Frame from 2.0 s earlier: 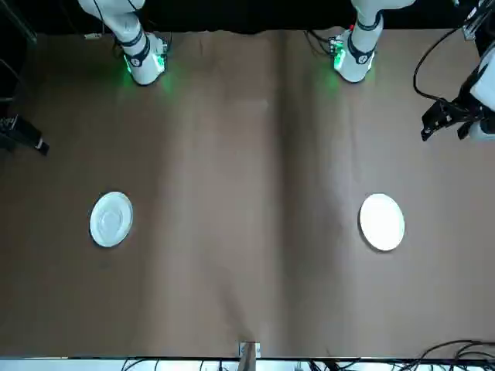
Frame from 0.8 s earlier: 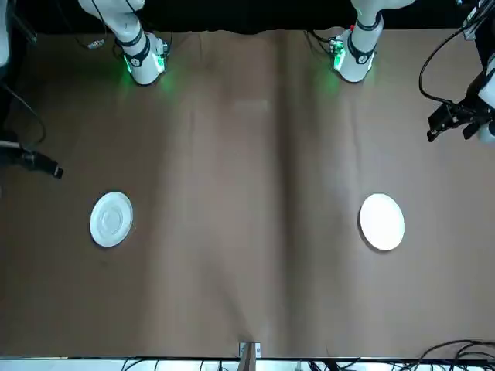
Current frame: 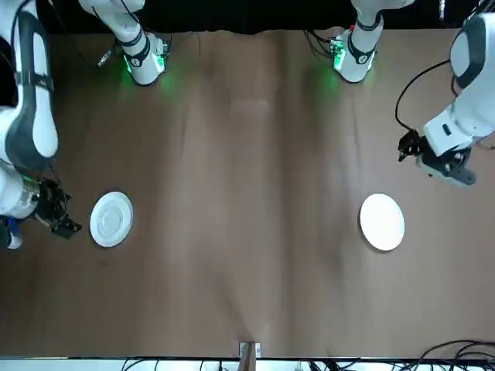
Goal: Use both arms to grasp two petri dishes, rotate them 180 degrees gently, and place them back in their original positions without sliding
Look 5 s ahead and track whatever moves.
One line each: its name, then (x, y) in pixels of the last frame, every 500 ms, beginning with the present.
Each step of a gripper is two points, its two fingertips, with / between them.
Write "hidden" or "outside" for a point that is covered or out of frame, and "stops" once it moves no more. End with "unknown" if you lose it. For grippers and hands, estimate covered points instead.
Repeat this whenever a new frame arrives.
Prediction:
clear petri dish: (111, 220) (111, 220) (111, 220) (111, 220) (111, 220) (111, 220) (111, 220) (111, 220) (109, 221) (99, 223) (88, 222)
clear petri dish: (386, 224) (386, 224) (386, 224) (386, 224) (386, 224) (386, 224) (386, 224) (386, 224) (386, 224) (388, 226) (392, 232)
left gripper: (80, 228)/(68, 199) (89, 241)/(85, 208) (98, 247)/(101, 217) (104, 244)/(108, 224) (109, 240)/(112, 226) (111, 236)/(113, 224) (112, 234)/(114, 225) (111, 233)/(113, 227) (109, 236)/(110, 231) (100, 240)/(102, 236) (92, 237)/(94, 234)
right gripper: (400, 161)/(428, 168) (388, 182)/(414, 208) (391, 196)/(411, 225) (389, 201)/(405, 226) (387, 202)/(401, 225) (384, 203)/(397, 225) (383, 207)/(393, 224) (382, 210)/(390, 222) (382, 211)/(389, 222) (382, 214)/(389, 224) (381, 221)/(388, 229)

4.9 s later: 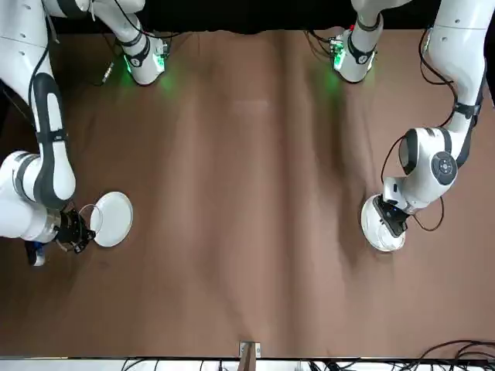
clear petri dish: (90, 222) (78, 224) (72, 230) (76, 223) (83, 226) (84, 231) (90, 229) (100, 225) (109, 220) stops
clear petri dish: (391, 233) (395, 229) (393, 223) (392, 221) (394, 222) (390, 224) (386, 224) stops
left gripper: (93, 237)/(95, 233) (84, 239)/(87, 235) (81, 241)/(84, 236) (87, 233)/(90, 226) (96, 226)/(94, 218) (96, 224)/(90, 216) (98, 221)/(93, 213) (103, 219)/(101, 209) (109, 216)/(108, 206) (110, 222)/(112, 203) (106, 232)/(111, 200)
right gripper: (381, 221)/(388, 229) (381, 220)/(387, 228) (376, 218)/(381, 225) (374, 225)/(379, 230) (381, 230)/(386, 236) (379, 231)/(385, 238) (378, 230)/(383, 239) (379, 228)/(383, 239) (379, 225)/(382, 242) (378, 240)/(393, 242) (375, 247)/(406, 246)

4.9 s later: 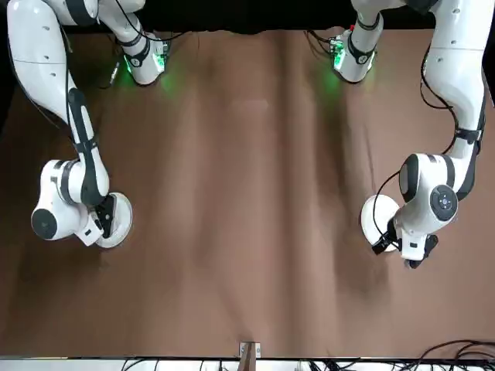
left gripper: (108, 231)/(113, 200) (96, 239)/(102, 199) (87, 239)/(87, 201) (81, 226)/(68, 207) (75, 212)/(48, 214) (65, 188)/(34, 193) (54, 161)/(20, 162) (43, 135)/(8, 133) stops
right gripper: (374, 249)/(405, 247) (376, 236)/(410, 242) (387, 217)/(423, 226) (412, 186)/(452, 193) (437, 155)/(480, 160) (440, 145)/(482, 148) (435, 143)/(475, 145) (429, 141)/(467, 142) (410, 146)/(446, 145) (406, 148)/(441, 146) (407, 149)/(442, 147)

